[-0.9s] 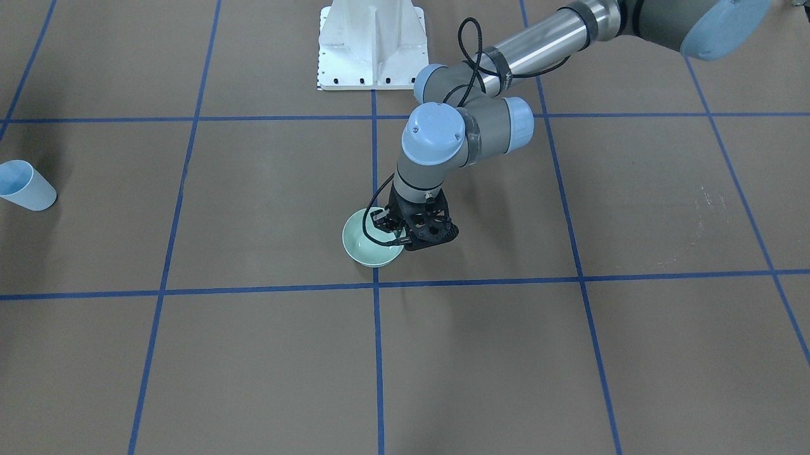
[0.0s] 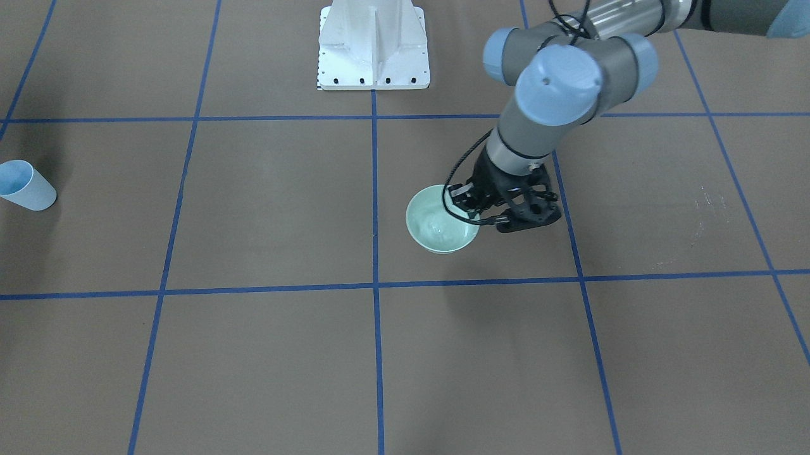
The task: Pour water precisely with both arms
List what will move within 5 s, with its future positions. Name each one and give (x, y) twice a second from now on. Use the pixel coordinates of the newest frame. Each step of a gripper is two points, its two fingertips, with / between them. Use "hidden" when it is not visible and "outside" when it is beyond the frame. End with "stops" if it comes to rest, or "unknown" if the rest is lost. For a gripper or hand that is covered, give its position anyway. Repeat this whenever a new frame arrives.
light green bowl: (442, 220) (526, 204) (610, 188) (651, 185) (658, 193) stops
robot's left gripper: (470, 214)/(469, 215) (595, 181)/(594, 181) (665, 179)/(664, 179) (684, 193)/(683, 193) (702, 196)/(678, 194) (731, 195)/(688, 190) outside/(770, 187) outside outside outside outside

